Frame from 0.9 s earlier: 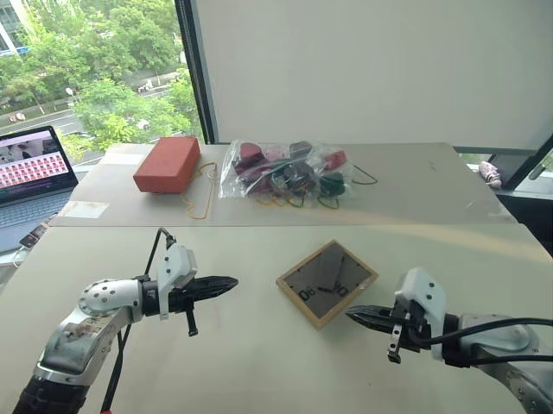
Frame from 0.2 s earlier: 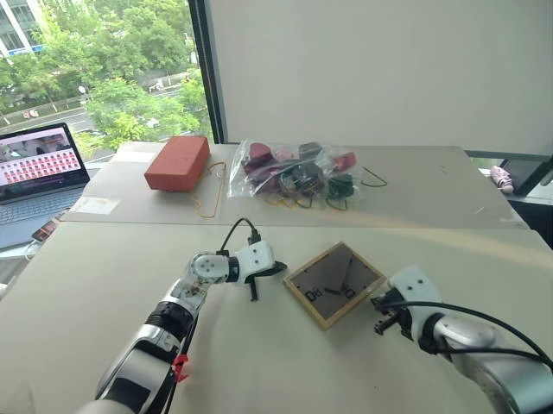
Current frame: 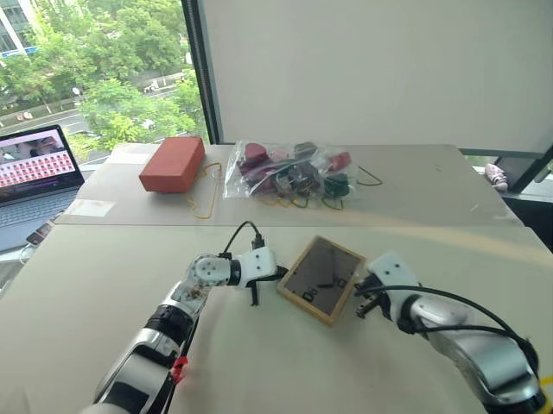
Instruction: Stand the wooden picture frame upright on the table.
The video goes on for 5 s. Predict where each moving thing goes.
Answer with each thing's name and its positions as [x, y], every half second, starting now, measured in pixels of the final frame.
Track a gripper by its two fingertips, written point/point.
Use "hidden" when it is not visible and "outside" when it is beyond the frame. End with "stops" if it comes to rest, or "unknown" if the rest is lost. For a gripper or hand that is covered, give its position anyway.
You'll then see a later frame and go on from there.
wooden picture frame: [321, 280] [282, 286] [279, 287] [283, 287] [277, 284] stops
left gripper: [287, 269]/[288, 272] [239, 308]/[239, 310] [236, 310]/[237, 311] [232, 275]/[228, 301] [268, 275]/[259, 298] [269, 279]/[264, 288] stops
right gripper: [353, 285]/[354, 287] [313, 291]/[313, 293] [311, 297]/[311, 299] [316, 297]/[316, 299] [308, 299]/[308, 302] [313, 298]/[313, 301] [278, 262]/[278, 265] [249, 268]/[250, 271] [260, 270]/[261, 281] [305, 273]/[306, 304] [309, 281]/[313, 318]

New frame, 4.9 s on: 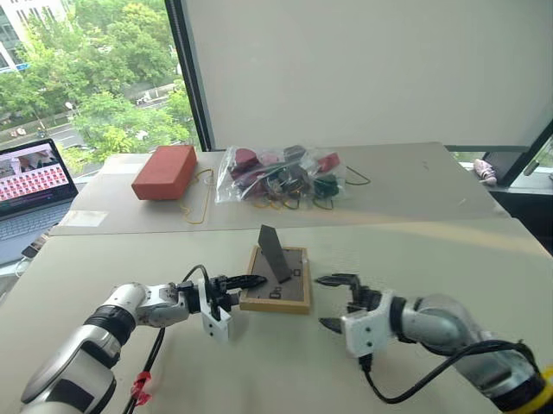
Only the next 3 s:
wooden picture frame: [277, 279] [278, 281] [284, 269] [296, 244] [305, 238] [307, 242] [307, 242]
left gripper: [267, 279]/[263, 289] [269, 280]/[264, 290] [232, 257]/[243, 279] [212, 249]/[233, 273] [212, 250]/[236, 274] [205, 253]/[231, 272] [190, 257]/[218, 264]
right gripper: [314, 280]/[318, 320] [289, 285]/[294, 312] [297, 270]/[299, 285] [309, 240]/[307, 246] [314, 235]/[311, 241] [332, 252]/[329, 258] [362, 265]/[359, 272]

